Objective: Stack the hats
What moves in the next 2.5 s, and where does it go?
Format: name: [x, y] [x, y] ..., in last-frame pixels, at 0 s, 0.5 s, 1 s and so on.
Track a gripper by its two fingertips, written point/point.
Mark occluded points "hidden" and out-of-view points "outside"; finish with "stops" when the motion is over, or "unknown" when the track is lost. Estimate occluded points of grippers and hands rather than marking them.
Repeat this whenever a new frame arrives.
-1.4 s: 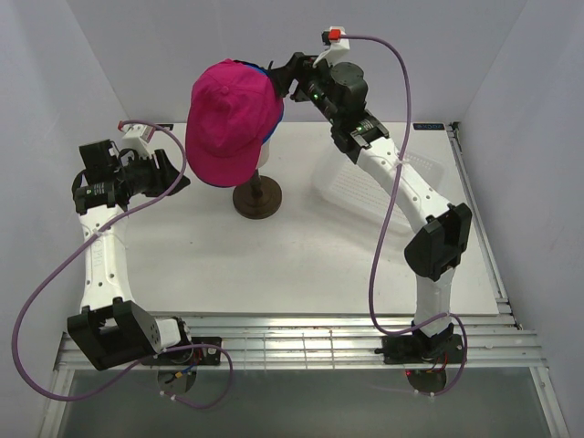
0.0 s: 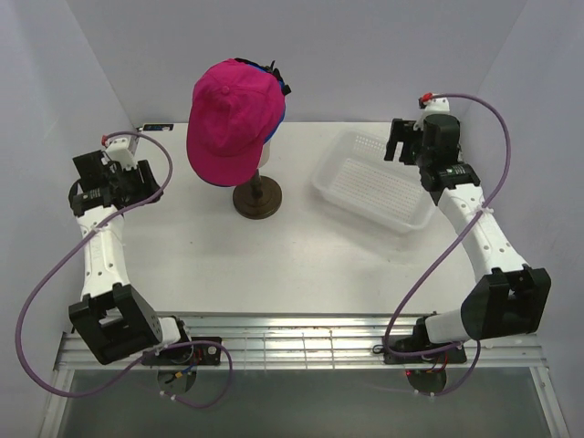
robot's left gripper: [144, 193]/[162, 191] [139, 222]/[157, 218] [140, 229]/[159, 225] stops
robot's right gripper: [388, 144]/[418, 145] [389, 186]/[417, 191] stops

